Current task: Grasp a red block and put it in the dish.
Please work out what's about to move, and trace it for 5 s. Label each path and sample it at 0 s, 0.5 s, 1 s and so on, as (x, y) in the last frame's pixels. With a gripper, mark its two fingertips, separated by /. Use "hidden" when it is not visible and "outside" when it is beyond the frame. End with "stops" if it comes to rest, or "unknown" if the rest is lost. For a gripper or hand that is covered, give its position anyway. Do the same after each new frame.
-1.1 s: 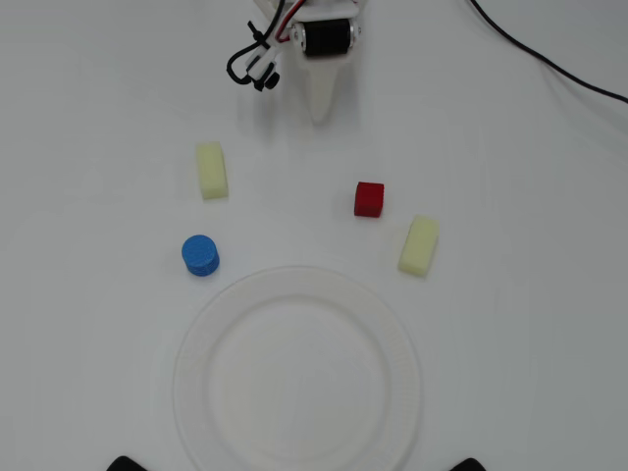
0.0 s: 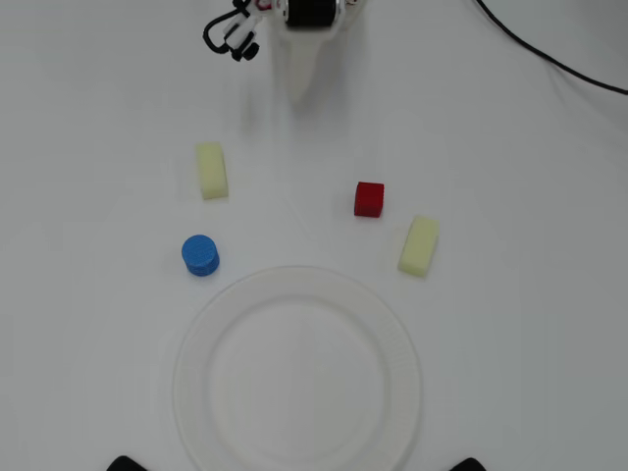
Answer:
red cube: (369, 199) (369, 199) (369, 199) (369, 199) (369, 199) (355, 203) (338, 207) (320, 211) (309, 250) (299, 298) (291, 335)
white robot gripper: (296, 102)/(295, 97) (354, 134)/(342, 120) (390, 203)/(355, 171) (389, 217)/(357, 184) (389, 232)/(360, 197) (372, 234)/(346, 203) (352, 233)/(329, 208) (332, 233)/(312, 213) (318, 269)/(301, 247) (305, 314)/(290, 287) (297, 335)/(280, 299)

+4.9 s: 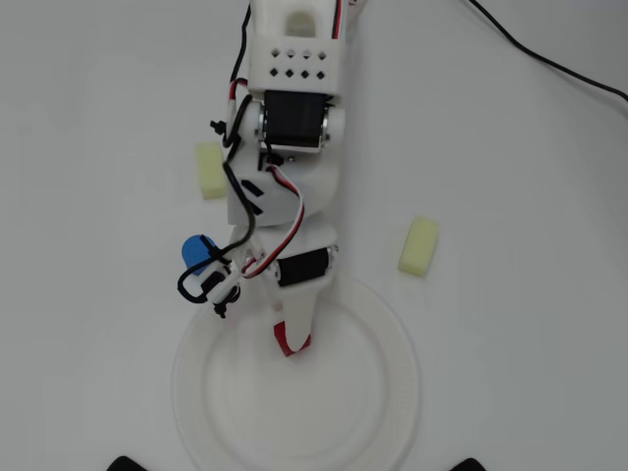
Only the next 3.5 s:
white robot gripper: (295, 350)/(282, 320) (305, 274)/(274, 218) (341, 136)/(302, 103) (321, 150)/(294, 122) (317, 136)/(303, 119) (313, 123)/(311, 117) stops

